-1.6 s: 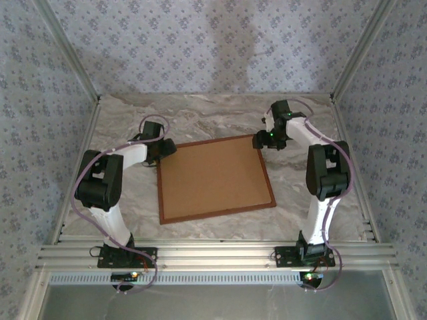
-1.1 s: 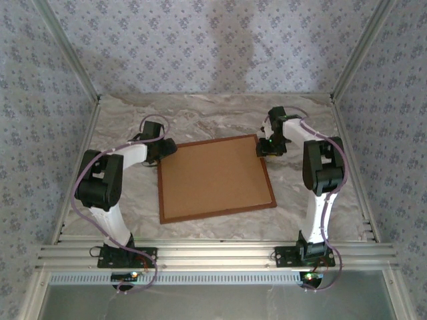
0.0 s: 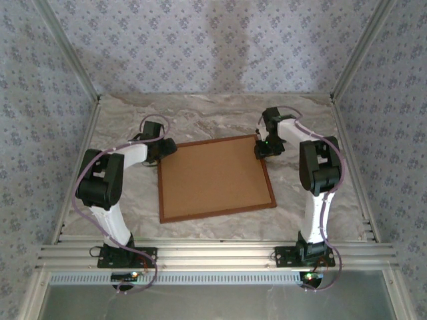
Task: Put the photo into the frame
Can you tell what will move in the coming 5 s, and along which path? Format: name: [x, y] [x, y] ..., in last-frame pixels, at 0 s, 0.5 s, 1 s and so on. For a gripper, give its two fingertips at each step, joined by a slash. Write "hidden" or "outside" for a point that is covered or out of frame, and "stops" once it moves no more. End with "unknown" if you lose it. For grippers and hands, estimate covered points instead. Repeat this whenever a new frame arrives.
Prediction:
tan backing board: [213, 176] [213, 176] [213, 176] [213, 176] [213, 176] [213, 176] [213, 176] [213, 173] [214, 167] stops
robot's right gripper: [258, 158]/[267, 156] [257, 158]/[266, 155] [251, 156]/[260, 153] [247, 142]/[259, 142] [247, 143]/[258, 144] [248, 144]/[258, 145] [249, 143]/[257, 145] [251, 134]/[257, 136] [248, 122]/[254, 124] [244, 113]/[250, 116] [248, 118]/[255, 122]

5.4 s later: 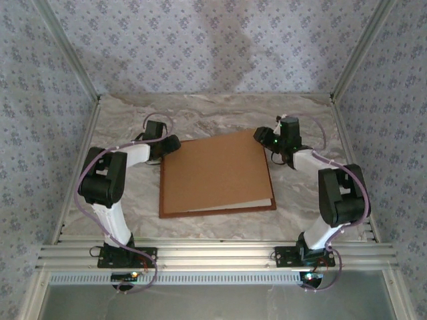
tan backing board: [214, 170] [215, 167] [213, 161] [214, 162] [214, 164] [221, 163] [225, 148] [224, 149] [221, 156] [220, 160] [219, 164]
robot's left gripper: [163, 152]/[177, 144] [163, 152]/[177, 145] [163, 151]/[177, 144] [163, 151]/[177, 144] [163, 151]/[177, 144] [164, 151]/[179, 143] [165, 150]/[176, 137] [175, 145]/[179, 137] [172, 150]/[173, 147] [171, 158]/[172, 157] [171, 158]/[171, 158]
robot's right gripper: [254, 133]/[260, 137] [254, 128]/[259, 131] [249, 114]/[253, 117] [250, 114]/[256, 120] [252, 126]/[254, 129] [255, 126]/[255, 127] [270, 113]/[270, 113] [268, 112]/[268, 112] [264, 125]/[263, 126] [258, 142]/[259, 148] [268, 141]/[271, 149]

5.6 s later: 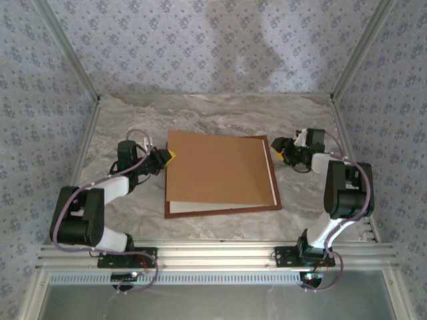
robot's left gripper: [174, 155]/[174, 155] [177, 162]/[179, 159] [177, 169]/[186, 160] [175, 169]/[189, 160] [170, 170]/[187, 162] [160, 168]/[179, 161] [160, 164]/[179, 157] [161, 165]/[179, 157] stops
robot's right gripper: [271, 145]/[275, 152] [269, 148]/[274, 155] [268, 148]/[274, 155] [268, 148]/[274, 155] [267, 149]/[273, 156] [255, 140]/[267, 144] [248, 134]/[262, 133] [245, 138]/[259, 138] [245, 138]/[258, 137] [242, 137]/[254, 137] [246, 141]/[259, 140]

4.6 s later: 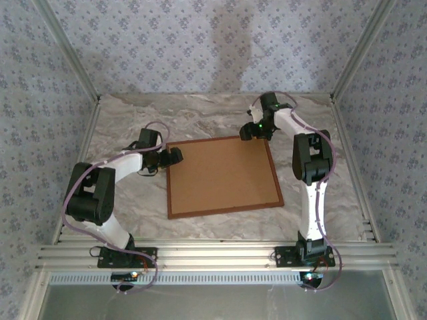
brown wooden picture frame: [221, 174] [222, 175] [222, 175] [221, 169] [230, 165] [232, 165] [232, 165] [233, 165] [234, 165] [235, 167] [237, 170]
tan backing board: [221, 173] [222, 174] [222, 174] [221, 169] [230, 164] [232, 163] [232, 163] [233, 164] [234, 164] [235, 166] [237, 169]
robot's left gripper: [162, 165]/[179, 158] [163, 165]/[180, 157] [164, 166]/[180, 157] [167, 167]/[182, 159] [173, 186]/[190, 181] [175, 155]/[192, 154] [180, 156]/[195, 157] [182, 157]/[196, 158] [184, 159]/[198, 160] [187, 166]/[200, 168] [187, 180]/[200, 183]
robot's right gripper: [242, 138]/[254, 137] [250, 140]/[264, 140] [260, 144]/[274, 148] [252, 135]/[263, 139] [244, 114]/[258, 118] [265, 139]/[284, 144] [266, 160]/[284, 166] [266, 166]/[284, 174] stops

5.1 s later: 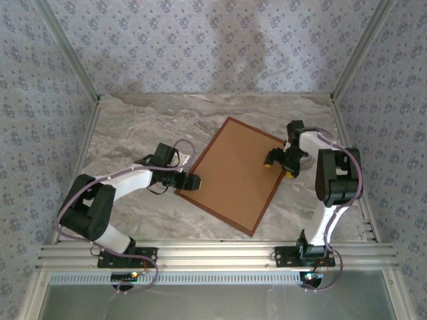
brown wooden picture frame: [237, 171] [232, 165] stops
tan backing board: [237, 170] [232, 164] stops
robot's left gripper: [187, 183]/[200, 185] [185, 185]/[199, 186] [173, 169]/[190, 169] [193, 147]/[208, 147] [201, 134]/[215, 135] [203, 133]/[217, 133] [205, 133]/[219, 133] [204, 133]/[220, 134] [203, 126]/[222, 129] [192, 157]/[209, 160] [210, 180]/[215, 201]
robot's right gripper: [267, 166]/[284, 174] [261, 143]/[276, 150] [263, 144]/[279, 150] [263, 142]/[279, 148] [262, 144]/[277, 150] [262, 143]/[276, 150] [262, 141]/[275, 149] [262, 141]/[275, 149] [265, 140]/[278, 148] [260, 130]/[278, 134] [252, 118]/[269, 118]

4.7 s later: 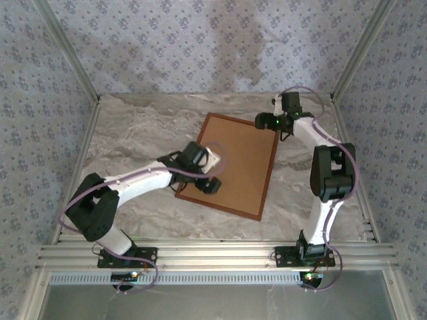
brown wooden picture frame: [232, 164] [232, 164] [232, 164] [232, 164] [232, 164] [232, 164] [231, 164] [230, 164] [233, 159] [235, 155] [235, 155]
tan backing board: [232, 163] [232, 163] [232, 163] [232, 163] [232, 163] [232, 163] [231, 163] [230, 163] [233, 158] [235, 154] [235, 154]
robot's left gripper: [202, 173]/[217, 184] [212, 181]/[213, 203] [219, 181]/[216, 203] [221, 182]/[216, 204] [222, 183]/[217, 204] [222, 183]/[217, 203] [222, 183]/[217, 203] [221, 182]/[216, 202] [219, 175]/[213, 195] [218, 170]/[212, 190] [214, 170]/[211, 192]
robot's right gripper: [258, 123]/[276, 125] [251, 118]/[267, 118] [250, 116]/[265, 118] [248, 118]/[262, 122] [246, 118]/[259, 122] [246, 121]/[257, 123] [246, 122]/[257, 123] [246, 123]/[256, 123] [249, 127]/[261, 130] [253, 125]/[266, 129] [255, 137]/[270, 142]

